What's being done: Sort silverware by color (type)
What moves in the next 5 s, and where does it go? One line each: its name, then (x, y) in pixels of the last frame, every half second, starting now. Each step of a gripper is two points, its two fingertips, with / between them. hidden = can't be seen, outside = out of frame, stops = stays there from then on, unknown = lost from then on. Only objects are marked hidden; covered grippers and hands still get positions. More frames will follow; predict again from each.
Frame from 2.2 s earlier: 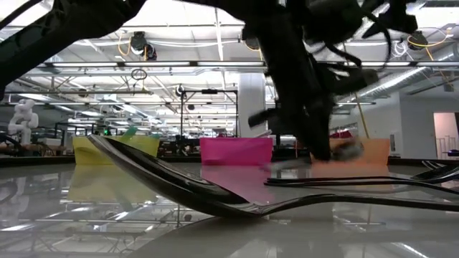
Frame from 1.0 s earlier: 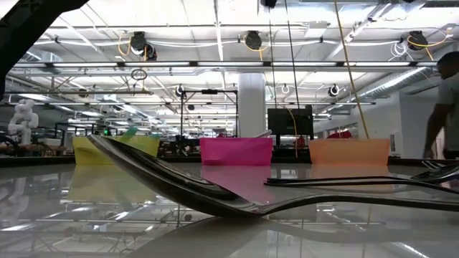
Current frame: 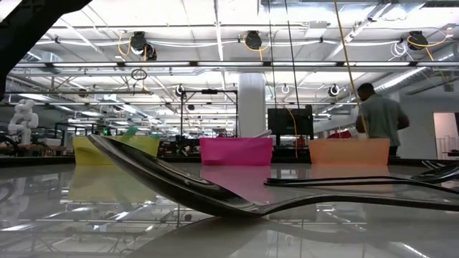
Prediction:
metal spoon: hidden hidden hidden hidden hidden hidden (313, 75) (336, 122) (349, 132) (358, 138) hidden
robot's left gripper: outside outside outside outside outside outside (252, 2)/outside (243, 1)/outside outside outside outside
robot's right gripper: outside outside outside outside outside outside (345, 64)/(345, 64) (367, 109)/(367, 109) (369, 117)/(369, 118) (361, 119)/(369, 120) (363, 114)/(376, 115)

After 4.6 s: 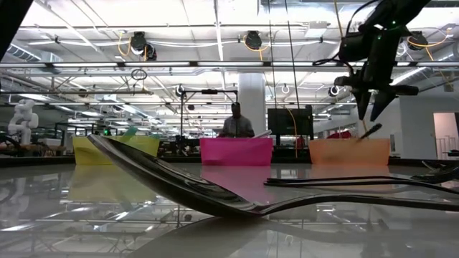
metal spoon: (360, 139) hidden hidden hidden hidden hidden (360, 149) hidden hidden hidden hidden
robot's right gripper: (361, 119)/(371, 121) (367, 111)/(380, 112) (382, 121)/(395, 120) (387, 128)/(400, 126) (386, 130)/(399, 128) (379, 134)/(392, 133) (382, 132)/(395, 131) (385, 129)/(398, 128) (406, 115)/(412, 114) (416, 122)/(417, 121) (406, 132)/(408, 132)

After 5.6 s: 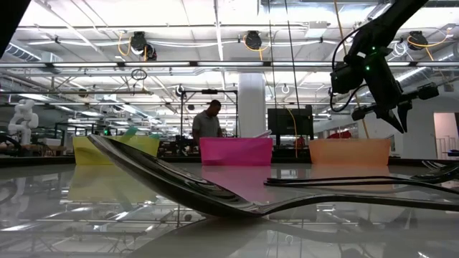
robot's left gripper: outside outside outside outside outside outside outside outside outside stops
robot's right gripper: (407, 130)/(409, 130) (381, 135)/(383, 135) (389, 127)/(390, 127) (409, 123)/(411, 123) (399, 137)/(401, 137) (398, 129)/(400, 129) (403, 118)/(404, 117) (410, 131)/(412, 131) (409, 139)/(411, 138) (398, 141)/(400, 141) (379, 120)/(381, 120)

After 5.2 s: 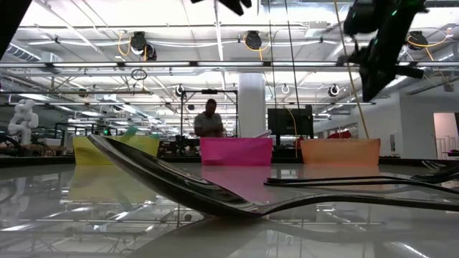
metal spoon: (384, 178) (384, 178) (384, 178) (384, 178) (384, 178) (384, 178) (384, 178) (367, 144) (339, 89) (311, 33) hidden
robot's left gripper: (242, 13)/(249, 6) (236, 26)/(242, 18) (249, 6)/outside (272, 34)/(290, 11) (285, 93)/(314, 72) (299, 135)/(331, 126) (327, 146)/(362, 141) (356, 177)/(381, 178) (359, 165)/(359, 165) (321, 41)/(321, 41) outside
robot's right gripper: (365, 101)/(367, 102) (377, 55)/(378, 56) (375, 74)/(376, 75) (403, 64)/(403, 65) (410, 57)/(410, 58) (419, 58)/(418, 60) (418, 55)/(418, 56) (418, 54)/(418, 55) (418, 50)/(418, 52) outside outside

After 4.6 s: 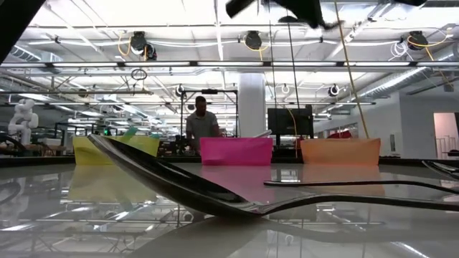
metal spoon: (306, 22) hidden hidden hidden hidden hidden hidden (310, 16) (300, 44) (295, 84) (299, 102)
robot's left gripper: (316, 25)/(316, 25) outside outside outside outside outside outside outside outside outside (204, 3)/outside
robot's right gripper: outside outside outside outside outside outside outside (357, 6)/(357, 6) (332, 50)/(332, 50) (330, 85)/(330, 85) (333, 101)/(334, 101)

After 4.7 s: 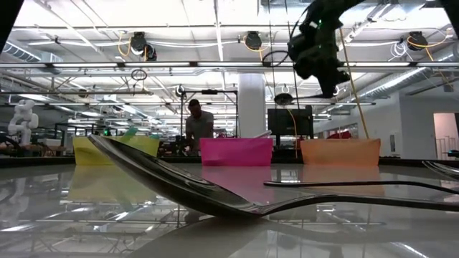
metal spoon: (296, 98) (301, 105) (317, 119) (333, 133) (342, 140) (340, 134) (338, 129) (338, 119) (337, 116) (334, 130) (336, 141)
orange bin: (341, 152) (341, 152) (341, 152) (341, 152) (339, 151) (335, 149) (331, 146) (329, 148) (331, 152) stops
robot's right gripper: (331, 97)/(331, 97) (340, 106)/(340, 106) (375, 120)/(375, 120) (385, 128)/(385, 128) (381, 137)/(381, 137) (377, 139)/(378, 139) (357, 125)/(361, 124) (349, 114)/(354, 113) (334, 103)/(338, 106) (362, 134)/(363, 135) (359, 144)/(360, 144)

